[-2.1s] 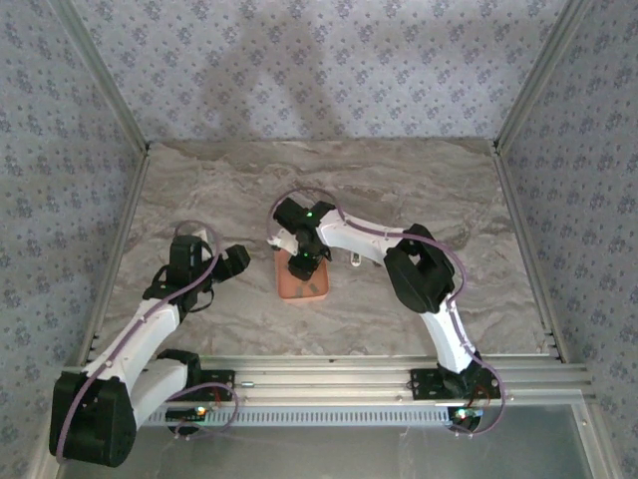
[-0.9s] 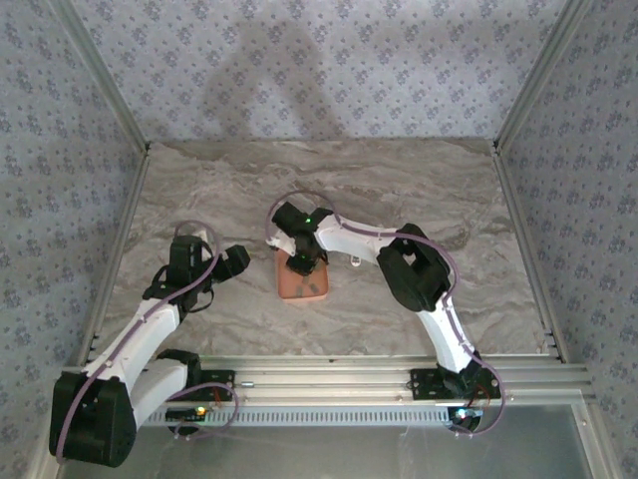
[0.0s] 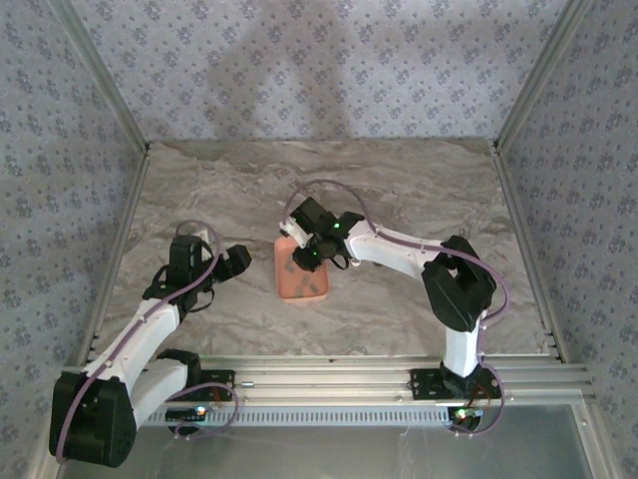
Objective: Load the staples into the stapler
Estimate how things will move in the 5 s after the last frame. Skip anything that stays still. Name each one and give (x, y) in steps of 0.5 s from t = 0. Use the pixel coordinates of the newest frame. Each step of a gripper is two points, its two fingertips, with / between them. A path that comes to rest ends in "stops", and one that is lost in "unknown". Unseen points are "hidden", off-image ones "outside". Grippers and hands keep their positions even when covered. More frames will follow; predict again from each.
robot's left gripper: (221, 266)/(246, 253) (231, 263)/(254, 252) (241, 267)/(265, 258) (229, 264)/(253, 252) (222, 266)/(245, 253) (222, 266)/(245, 253) (221, 266)/(244, 253) (222, 267)/(245, 254) (231, 265)/(253, 254) (254, 266)/(278, 259) (259, 264)/(282, 257)
robot's right gripper: (301, 260)/(306, 255) (309, 255)/(314, 252) (334, 258)/(341, 256) (303, 254)/(315, 246) (301, 271)/(310, 259) (301, 272)/(309, 262) (302, 268)/(307, 262) (303, 265)/(306, 261) (309, 253)/(312, 251) (365, 285)/(369, 283) (385, 305)/(390, 305)

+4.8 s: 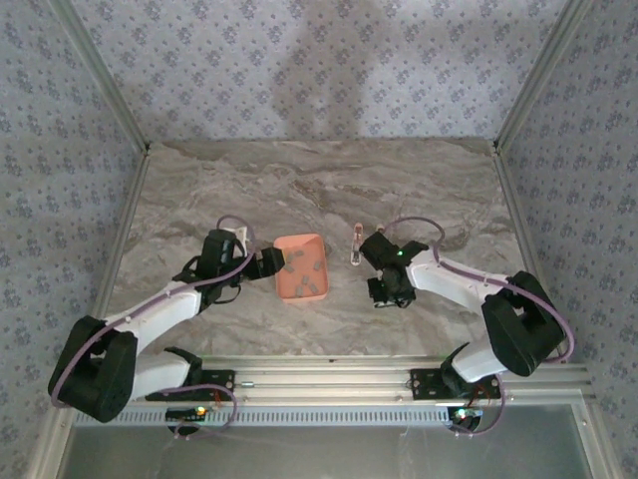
robot's left gripper: (259, 263)/(282, 257) (259, 262)/(282, 256) (259, 259)/(283, 254) (259, 260)/(282, 254) (258, 260)/(282, 255) (256, 258)/(281, 253) (255, 256)/(280, 250) (258, 245)/(283, 241) stops
robot's right gripper: (382, 302)/(387, 301) (384, 309)/(392, 309) (383, 301)/(394, 300) (383, 306)/(392, 306) (384, 307)/(390, 306) (384, 301)/(388, 301) (377, 282)/(381, 282) (375, 265)/(379, 266) (376, 253)/(379, 253) (378, 249)/(382, 249) (378, 247)/(381, 248)

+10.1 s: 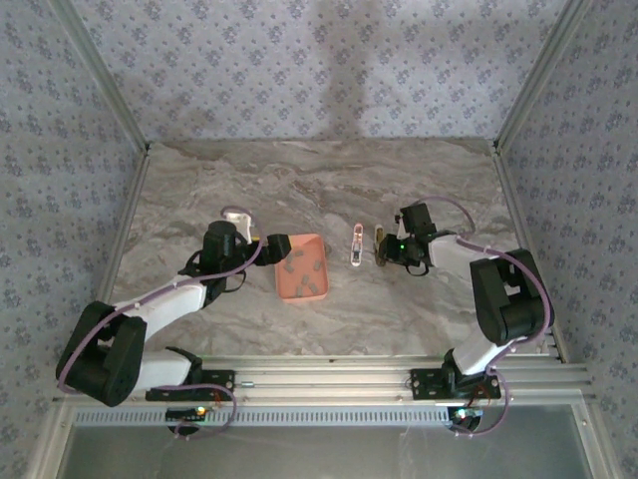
beige stapler: (380, 245) (380, 245) (381, 246) (381, 253) (382, 260) (382, 266) stops
robot's left gripper: (263, 241)/(289, 239) (263, 240)/(288, 238) (263, 239)/(288, 237) (262, 237)/(287, 235) (261, 238)/(286, 237) (260, 238)/(286, 238) (269, 231)/(293, 235) (323, 224)/(341, 238) (352, 227)/(369, 243) (359, 231)/(376, 244) (370, 232)/(386, 244)
robot's right gripper: (382, 252)/(389, 254) (382, 253)/(387, 254) (383, 258)/(387, 259) (384, 264)/(389, 265) (383, 270)/(388, 271) (383, 281)/(389, 281) (385, 275)/(395, 277) (395, 279)/(405, 284) (391, 288)/(401, 294) (389, 294)/(398, 301) (384, 292)/(390, 297)

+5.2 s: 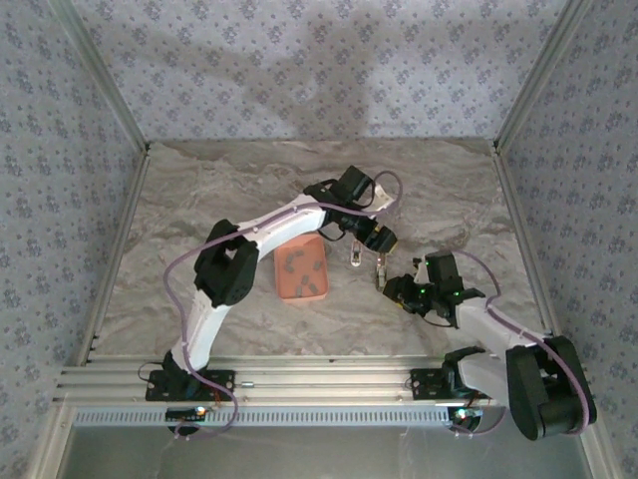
robot's left gripper: (377, 235)/(393, 247) (382, 248)/(397, 260) (384, 252)/(397, 262) (383, 263)/(394, 272) (376, 272)/(385, 282) (370, 255)/(382, 264) (357, 248)/(371, 256) (354, 246)/(368, 255) (354, 246)/(368, 254) (350, 245)/(365, 253) (329, 234)/(348, 242)
robot's right gripper: (383, 291)/(389, 296) (382, 294)/(388, 298) (384, 294)/(388, 298) (385, 294)/(390, 298) (387, 293)/(392, 296) (391, 286)/(400, 292) (385, 276)/(395, 283) (384, 278)/(391, 283) (384, 285)/(389, 288) (385, 282)/(394, 287) (379, 269)/(394, 272)

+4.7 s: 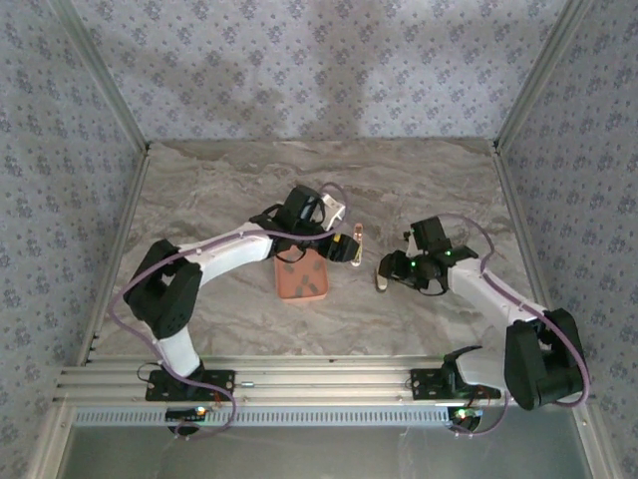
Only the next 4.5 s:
beige stapler: (381, 279) (381, 279) (382, 279) (388, 268) (403, 255) (404, 256) (404, 256) (404, 256) hidden hidden
robot's left gripper: (341, 241)/(358, 250) (323, 237)/(342, 245) (316, 236)/(336, 244) (309, 238)/(329, 245) (297, 241)/(319, 247) (291, 240)/(314, 246) (288, 238)/(310, 243) (263, 247)/(286, 246) (245, 258)/(270, 252) (241, 260)/(266, 254)
robot's right gripper: (382, 272)/(395, 277) (378, 277)/(395, 278) (378, 284)/(389, 283) (384, 274)/(391, 274) (403, 257)/(409, 258) (402, 258)/(410, 258) (399, 253)/(412, 253) (371, 245)/(386, 243) (344, 269)/(360, 267) (324, 283)/(339, 280)

